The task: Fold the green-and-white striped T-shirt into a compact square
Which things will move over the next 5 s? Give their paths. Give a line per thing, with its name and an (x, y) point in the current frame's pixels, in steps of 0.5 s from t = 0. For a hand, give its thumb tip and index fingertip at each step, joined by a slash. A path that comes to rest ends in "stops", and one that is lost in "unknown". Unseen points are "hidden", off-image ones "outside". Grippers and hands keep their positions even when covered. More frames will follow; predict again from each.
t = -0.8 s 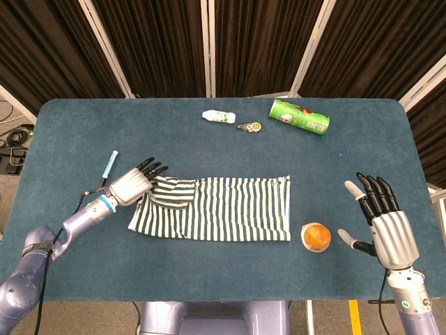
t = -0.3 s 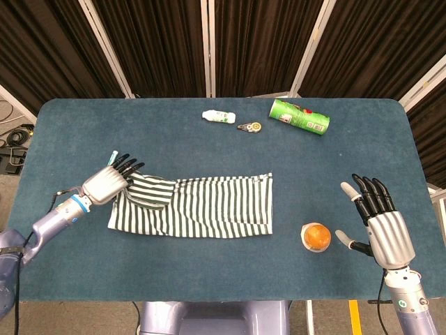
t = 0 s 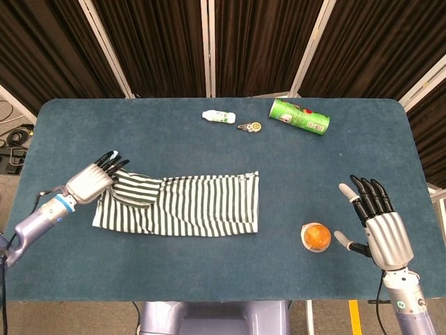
green-and-white striped T-shirt: (178, 204) (140, 200) (151, 200) (163, 200) (170, 200) (174, 200) stops
left robot hand: (116, 179)/(129, 161) (77, 172)/(88, 153) (112, 172)/(123, 151) (149, 173)/(160, 151) (178, 177)/(188, 157) (193, 180)/(203, 161) (201, 180)/(211, 162) (200, 190)/(219, 157) (175, 190)/(196, 151) (150, 191)/(171, 149) (150, 199)/(170, 159)
right robot hand: (335, 232)/(340, 185) (333, 233)/(337, 186) (335, 233)/(339, 185) (336, 232)/(342, 184) (339, 230)/(345, 182) (342, 228)/(350, 180) (344, 227)/(353, 179) (343, 228)/(352, 180) (342, 231)/(350, 182) stops

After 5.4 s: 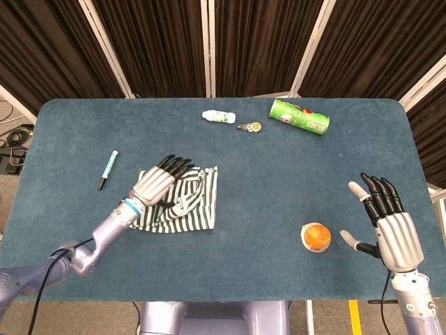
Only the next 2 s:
left robot hand: (174, 204)/(194, 165) (195, 222)/(220, 186) (198, 222)/(220, 184) (191, 211)/(211, 170) (153, 199)/(167, 153)

